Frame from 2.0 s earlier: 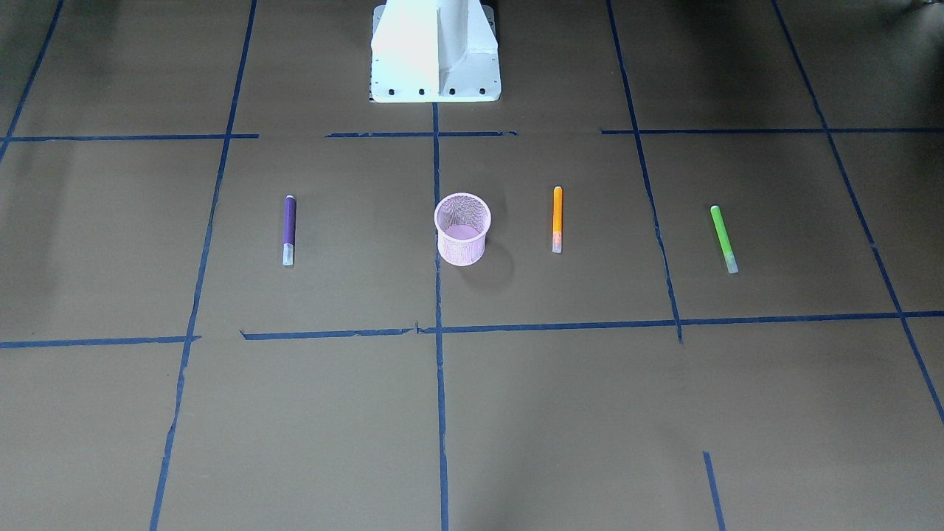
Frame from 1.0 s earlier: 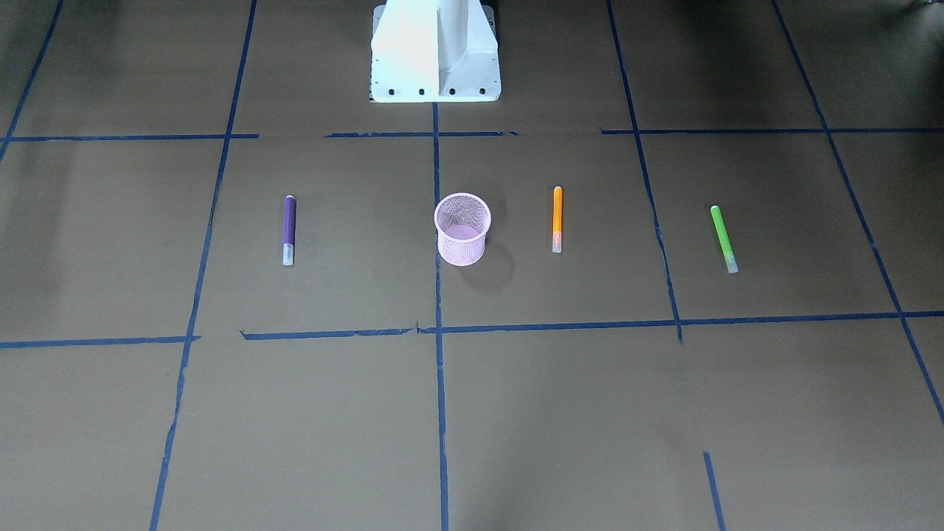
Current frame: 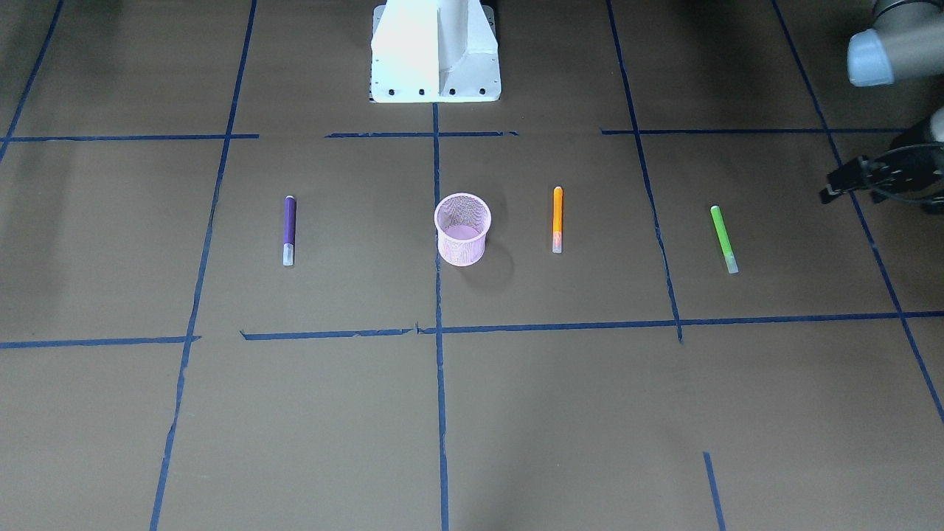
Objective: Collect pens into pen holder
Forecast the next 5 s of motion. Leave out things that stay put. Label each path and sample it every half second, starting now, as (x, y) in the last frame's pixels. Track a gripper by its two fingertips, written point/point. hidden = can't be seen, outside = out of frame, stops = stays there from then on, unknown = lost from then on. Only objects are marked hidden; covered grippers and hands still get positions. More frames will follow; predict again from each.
green highlighter pen: (724, 239) (724, 239) (724, 239) (725, 239) (725, 239) (726, 239) (665, 233) (599, 227) (543, 218) (495, 208) (457, 201)
robot's left gripper: (868, 201)/(821, 201) (786, 225)/(740, 225) (753, 235)/(709, 235) (743, 235)/(704, 235) (742, 238)/(708, 238) (727, 239)/(719, 239) (715, 234)/(706, 233) (631, 224)/(623, 222) (516, 206)/(507, 201) (455, 203)/(446, 197) (455, 208)/(447, 203)

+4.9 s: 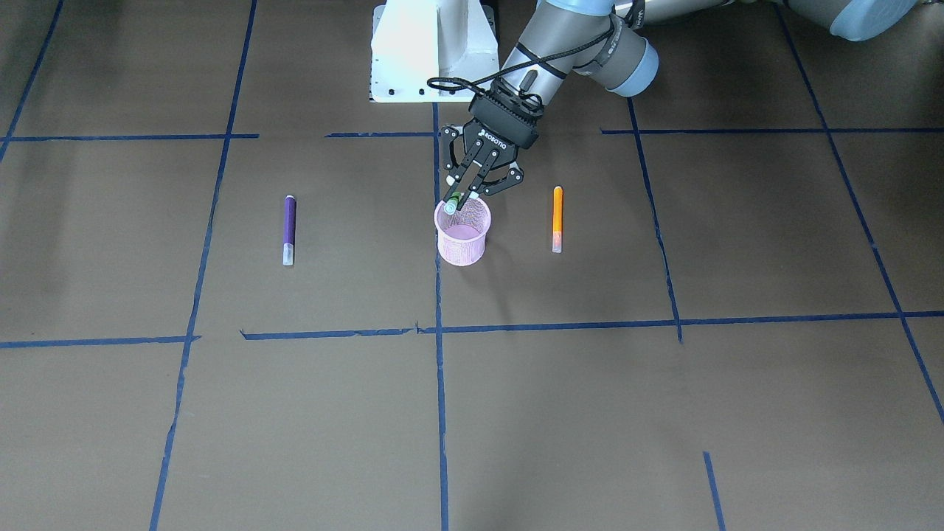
green highlighter pen: (456, 199) (464, 211) (472, 222) (464, 227) stops
robot's left gripper: (454, 207)/(446, 201) (457, 212)/(448, 206) (471, 221)/(441, 203) (492, 221)/(441, 193) (554, 224)/(496, 207) (599, 226)/(541, 216) (600, 221)/(541, 211) stops

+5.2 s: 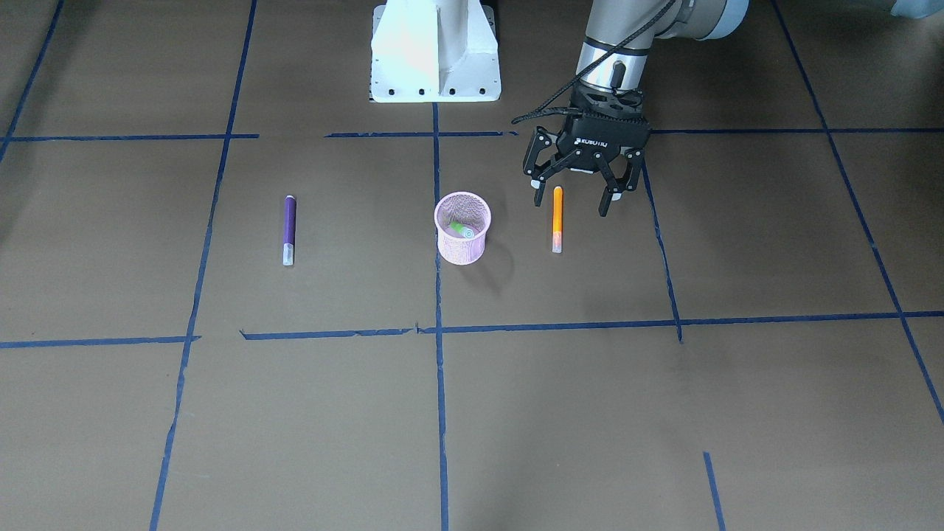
yellow highlighter pen: hidden hidden hidden (85, 269) (300, 242) (376, 213) (431, 195) (451, 212) (468, 226) stops
robot's right gripper: outside outside outside (90, 277)/(77, 283) (310, 245)/(299, 250) (413, 204)/(402, 210) (440, 193)/(429, 197) (456, 210)/(443, 214) (473, 190)/(423, 210) (465, 176)/(410, 201) (401, 202)/(342, 219)

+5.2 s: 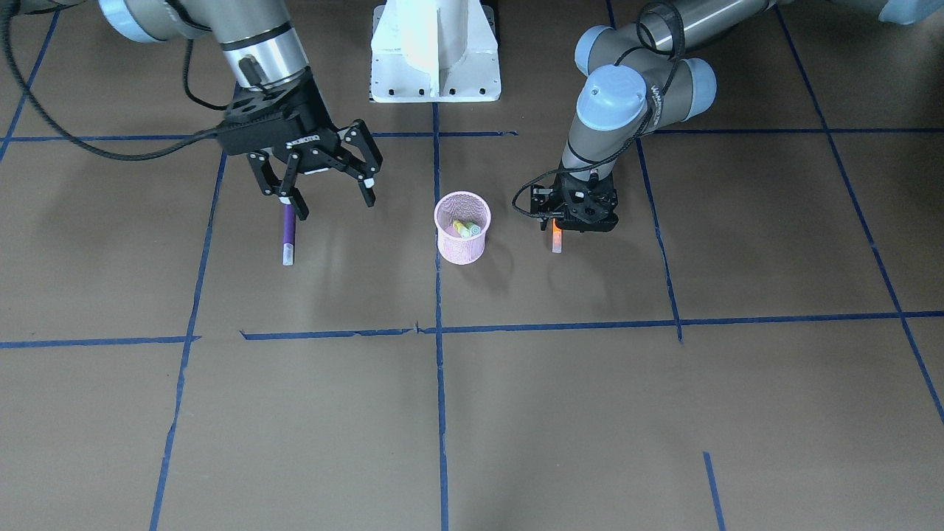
orange highlighter pen: (558, 220) (552, 217) (546, 213) (528, 210) (491, 209) (478, 207) (467, 208) (461, 218) (456, 226) stops
robot's left gripper: (579, 228)/(542, 225) (568, 230)/(552, 229) (559, 227)/(550, 226) (537, 213)/(527, 211) (480, 206)/(471, 201) (464, 204)/(454, 198) (469, 217)/(460, 212) (465, 218)/(454, 213) (474, 210)/(430, 186) (493, 201)/(438, 169) (538, 222)/(484, 196)
robot's right gripper: (369, 205)/(307, 218) (343, 204)/(281, 216) (338, 201)/(275, 214) (317, 195)/(253, 208) (305, 198)/(241, 210) (303, 198)/(240, 211) (301, 199)/(237, 211) (300, 201)/(237, 212) (295, 206)/(233, 215) (301, 235)/(243, 237) (297, 250)/(244, 248)

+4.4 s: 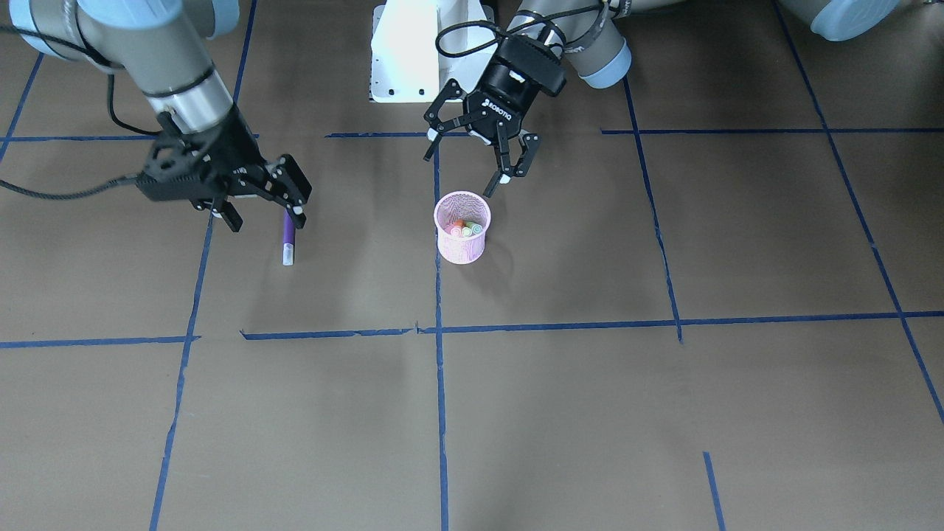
purple highlighter pen: (289, 230) (289, 230) (289, 230) (289, 230) (289, 230) (299, 226) (334, 210) (369, 193) (391, 190) (410, 188) (429, 186)
robot's left gripper: (483, 197)/(428, 164) (531, 220)/(477, 193) (556, 226)/(503, 204) (556, 226)/(504, 204) (556, 226)/(503, 204) (555, 226)/(503, 203) (561, 227)/(509, 205) (560, 224)/(509, 201) (573, 223)/(523, 202) (597, 227)/(548, 209) (599, 228)/(551, 210)
robot's right gripper: (299, 227)/(241, 230) (299, 251)/(245, 249) (296, 243)/(246, 242) (310, 238)/(266, 238) (304, 235)/(278, 235) (293, 233)/(284, 233) (314, 218)/(304, 219) (373, 192)/(363, 194) (419, 180)/(408, 183) (431, 168)/(420, 170) (437, 184)/(427, 186)

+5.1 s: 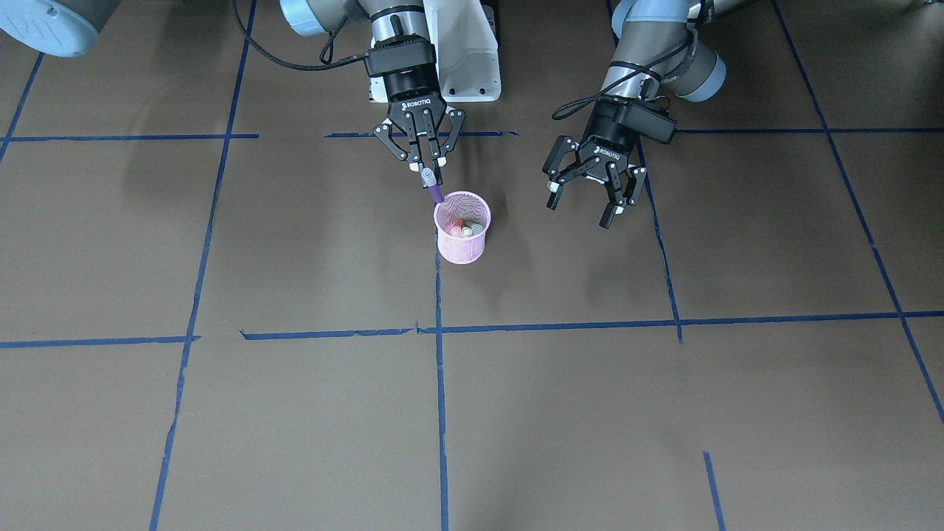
purple highlighter pen: (432, 186) (442, 204) (451, 222) stops
robot's left gripper: (599, 228)/(551, 210) (599, 229)/(551, 212) (599, 229)/(551, 212) (607, 230)/(558, 214) (668, 245)/(620, 233) (811, 262)/(753, 254) outside/(918, 232) outside outside outside outside
robot's right gripper: (439, 185)/(428, 187) (453, 192)/(442, 194) (465, 195)/(439, 200) (484, 176)/(426, 190) (431, 206)/(372, 220) (277, 272)/(211, 284) (51, 283)/outside outside outside outside outside

